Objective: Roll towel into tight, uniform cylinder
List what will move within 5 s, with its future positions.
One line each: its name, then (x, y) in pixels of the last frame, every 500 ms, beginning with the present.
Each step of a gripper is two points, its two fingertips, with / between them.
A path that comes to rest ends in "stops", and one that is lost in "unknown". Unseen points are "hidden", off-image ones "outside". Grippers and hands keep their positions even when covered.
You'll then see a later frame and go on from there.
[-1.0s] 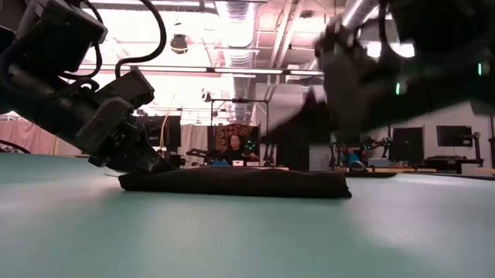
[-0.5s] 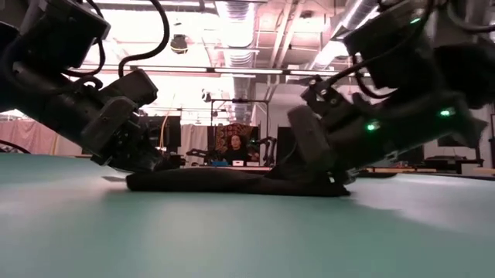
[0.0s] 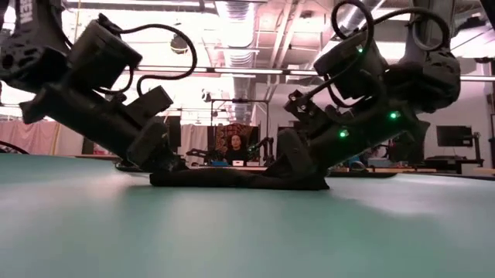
robot's left gripper: (182, 183)/(182, 183) (194, 177)/(194, 177) (196, 107)/(196, 107) (155, 7)/(155, 7) (128, 50)/(128, 50) (122, 22)/(122, 22) (121, 39)/(121, 39) (117, 54)/(117, 54) (124, 67)/(124, 67) (121, 63)/(121, 63) (117, 61)/(117, 61)
robot's right gripper: (268, 204)/(269, 204) (270, 205)/(271, 205) (267, 135)/(268, 135) (320, 28)/(319, 31) (368, 78)/(367, 80) (386, 39)/(385, 41) (403, 48)/(401, 50) (400, 72)/(398, 74) stops

